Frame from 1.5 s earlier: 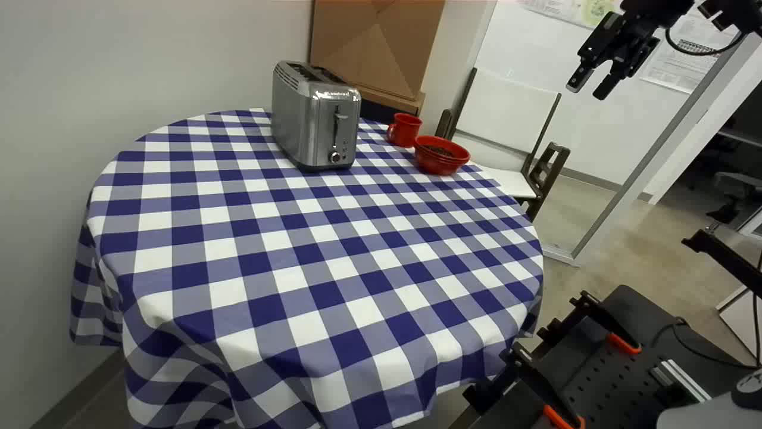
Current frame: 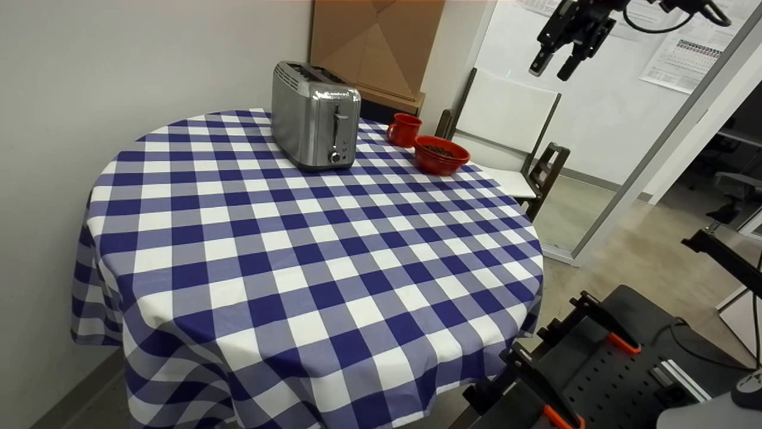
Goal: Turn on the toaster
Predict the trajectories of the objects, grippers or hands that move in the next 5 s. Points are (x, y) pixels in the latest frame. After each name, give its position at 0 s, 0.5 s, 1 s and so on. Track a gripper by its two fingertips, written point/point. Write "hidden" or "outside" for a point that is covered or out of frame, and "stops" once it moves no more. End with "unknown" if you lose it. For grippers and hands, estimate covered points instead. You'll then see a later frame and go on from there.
toaster lever: (342, 117) (342, 117) (342, 117) (342, 117) (342, 117) (342, 117) (342, 117) (341, 122) (339, 132) (337, 141) (337, 142)
gripper: (561, 79)/(535, 76) (492, 66)/(465, 65) (434, 69)/(414, 68) (397, 74)/(394, 74) (372, 81)/(371, 81) (354, 92)/(354, 92) (343, 101)/(342, 101) (343, 119)/(343, 119) (344, 135)/(343, 135) stops

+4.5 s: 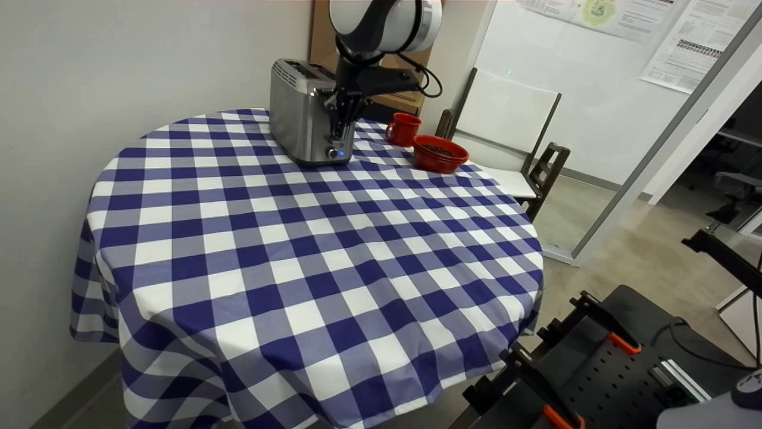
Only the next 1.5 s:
gripper: (342, 138)/(342, 138) (343, 139)/(342, 139) (365, 130)/(353, 134) (411, 101)/(383, 106)

